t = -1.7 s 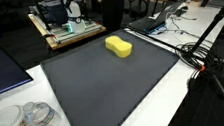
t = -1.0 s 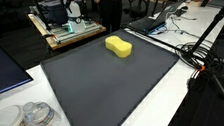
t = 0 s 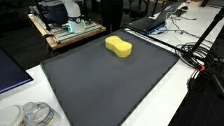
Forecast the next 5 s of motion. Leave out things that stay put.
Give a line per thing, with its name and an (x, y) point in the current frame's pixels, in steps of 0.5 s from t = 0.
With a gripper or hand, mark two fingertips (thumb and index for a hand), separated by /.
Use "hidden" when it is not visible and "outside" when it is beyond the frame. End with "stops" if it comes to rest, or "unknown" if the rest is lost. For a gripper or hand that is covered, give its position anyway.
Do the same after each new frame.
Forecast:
human hand on the left: (99, 1)/(98, 2) (100, 1)/(99, 2) (100, 1)/(99, 2) (101, 1)/(99, 2) (102, 1)/(101, 2) (103, 1)/(102, 3) (104, 1)/(103, 3) (104, 1)/(103, 3) (105, 1)/(103, 4) (104, 2)/(102, 4) (102, 2)/(100, 4)
human hand on the right: outside outside outside outside outside outside outside outside (126, 5)/(124, 8) (116, 6)/(115, 12) (109, 3)/(109, 9)
gripper: outside outside outside outside outside outside outside (141, 4)/(153, 8) (141, 15)/(154, 18) (145, 28)/(158, 27) (142, 40)/(154, 35)

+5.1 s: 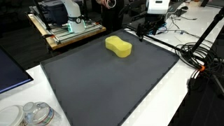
gripper: (141, 41)/(153, 35) (133, 37)/(143, 30) (133, 37)/(143, 31) (133, 40)/(144, 33) (132, 48)/(144, 40) (138, 53)/(148, 42) (133, 49)/(142, 37) (118, 42)/(125, 31) (110, 38)/(116, 27) (106, 31)/(114, 21) (106, 25)/(116, 18)

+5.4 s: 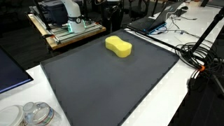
yellow sponge: (119, 46) (119, 46) (119, 46) (119, 46) (119, 46) (119, 46) (119, 46) (119, 46) (118, 46) (117, 44) (116, 34)
gripper: (109, 22)/(118, 16) (109, 23)/(118, 17) (110, 30)/(119, 26) (111, 35)/(120, 32) (111, 42)/(120, 39) (111, 46)/(119, 42) (113, 49)/(119, 43) (113, 50)/(119, 44) (114, 48)/(117, 46) (114, 45)/(115, 43) (113, 36)/(115, 35)

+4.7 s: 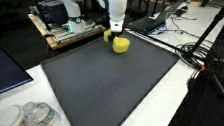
yellow sponge: (117, 41) (115, 28) (113, 11) hidden hidden (120, 1) (100, 45) (99, 55) stops
gripper: (114, 42)/(115, 40) (112, 29)/(114, 28) (108, 13)/(110, 12) outside outside outside outside outside (108, 1)/(122, 3) (114, 4)/(125, 10) (120, 9)/(128, 16)

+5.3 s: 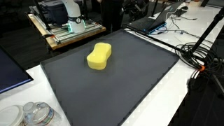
gripper: (120, 15)/(128, 21) (118, 30)/(128, 35) (110, 42)/(122, 47) (99, 51)/(114, 55) (89, 57)/(104, 59) (81, 50)/(96, 51) (79, 52)/(93, 54) (73, 61)/(88, 62) (72, 67)/(85, 66) (71, 65)/(82, 63) (73, 54)/(82, 52)

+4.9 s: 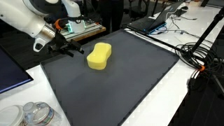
gripper: (73, 56)/(83, 53) (72, 44)/(81, 41) (77, 35)/(87, 32) (78, 31)/(90, 29) (80, 31)/(92, 29) (96, 23)/(108, 21) (108, 17)/(117, 17) (109, 18)/(117, 18) (111, 26)/(117, 26) (109, 34)/(115, 35) (109, 41)/(116, 42)

